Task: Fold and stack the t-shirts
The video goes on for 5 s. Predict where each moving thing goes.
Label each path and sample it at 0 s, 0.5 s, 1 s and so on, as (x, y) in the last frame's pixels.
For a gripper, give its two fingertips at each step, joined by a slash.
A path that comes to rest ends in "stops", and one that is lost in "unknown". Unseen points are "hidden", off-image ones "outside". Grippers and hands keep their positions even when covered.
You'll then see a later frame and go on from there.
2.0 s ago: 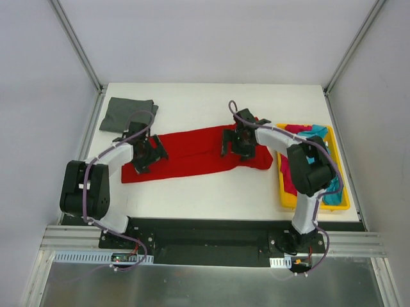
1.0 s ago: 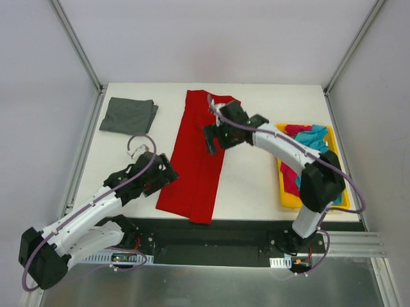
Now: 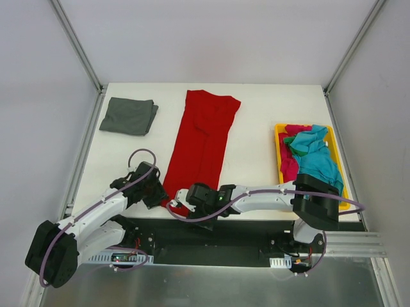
red t-shirt: (200, 155) (201, 156) (201, 158) (202, 155) (203, 144) (202, 140) stops
robot's left gripper: (162, 203)/(168, 199) (166, 202)/(166, 202) (162, 204)/(162, 204) (165, 190)/(165, 190) (173, 156)/(173, 156) (175, 141)/(175, 141) (177, 139)/(177, 139) (178, 138)/(178, 138) (163, 134)/(182, 125) (142, 165)/(160, 153) (130, 178)/(148, 164)
robot's right gripper: (204, 224)/(208, 209) (206, 216)/(206, 214) (202, 223)/(203, 222) (207, 201)/(207, 201) (216, 169)/(216, 168) (217, 155)/(217, 155) (218, 150)/(218, 150) (220, 147)/(220, 147) (216, 142)/(233, 133) (186, 163)/(200, 151) (179, 149)/(193, 140)

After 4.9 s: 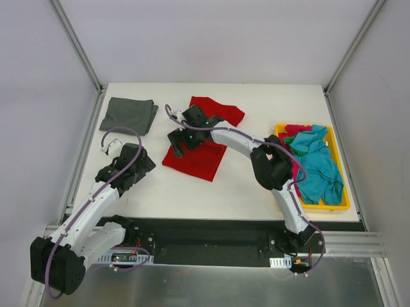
red t-shirt: (202, 139) (202, 139) (202, 139) (207, 134) (207, 134) (207, 134) (207, 134) (207, 134) (208, 135) (191, 165) (183, 182)
robot's left gripper: (131, 179)/(149, 164) (130, 179)/(147, 165) (132, 181)/(149, 167) (131, 180)/(149, 166) (135, 180)/(153, 166) (156, 165)/(173, 154) (165, 161)/(173, 155) (171, 158)/(171, 158) (170, 158)/(170, 158) (145, 172)/(145, 172) (132, 178)/(132, 178)
robot's right gripper: (177, 155)/(191, 145) (201, 128)/(217, 119) (176, 161)/(189, 150) (190, 137)/(205, 128) (203, 139)/(218, 126) (195, 172)/(207, 156) (203, 180)/(214, 164) (205, 180)/(212, 165) (212, 174)/(212, 174) (186, 210)/(186, 210) (169, 229)/(169, 229)

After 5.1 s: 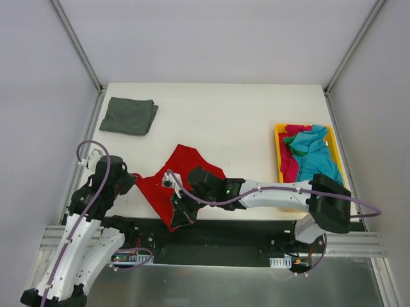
red t-shirt: (181, 184) (185, 179) (190, 175) (193, 173) (193, 172) (192, 171) (192, 171) (190, 170) (189, 169) (190, 169) (193, 168)
robot's left gripper: (134, 176)/(134, 176) (154, 157)/(154, 157) (175, 142)/(175, 142) (186, 141)/(186, 141) (182, 144)/(192, 140) (174, 148)/(193, 141) (168, 179)/(187, 171) (173, 190)/(191, 181) (150, 173)/(169, 163) (158, 170)/(176, 165) (175, 167)/(177, 166)
robot's right gripper: (171, 226)/(171, 226) (196, 199)/(196, 199) (217, 183)/(217, 183) (226, 178)/(226, 178) (232, 182)/(239, 182) (218, 177)/(234, 174) (198, 177)/(214, 175) (199, 161)/(215, 157) (246, 166)/(266, 165) (251, 177)/(270, 176) (252, 178)/(272, 177)

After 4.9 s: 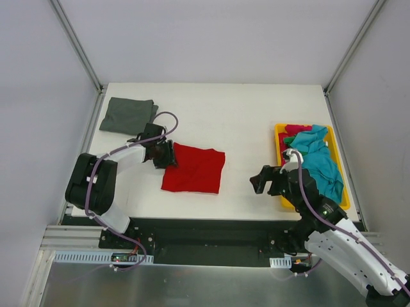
red t-shirt: (193, 169) (189, 163) (165, 129) (145, 107) (140, 105) (138, 108) (130, 112) (128, 114) stops
robot's left gripper: (172, 167)/(178, 165) (173, 154)/(173, 154) (155, 119)/(155, 119) (140, 96)/(140, 96) (133, 90)/(133, 90) (131, 97)/(131, 97) (116, 102)/(116, 102) (103, 107)/(115, 106) (94, 101)/(114, 95) (144, 112)/(166, 105) (151, 177)/(172, 175)
robot's right gripper: (252, 178)/(271, 177) (256, 177)/(276, 177) (258, 176)/(279, 176) (260, 175)/(281, 176) (259, 177)/(281, 178) (260, 177)/(282, 177) (258, 176)/(281, 175) (255, 171)/(277, 169) (257, 167)/(279, 165) (255, 175)/(276, 174) (254, 174)/(275, 174)

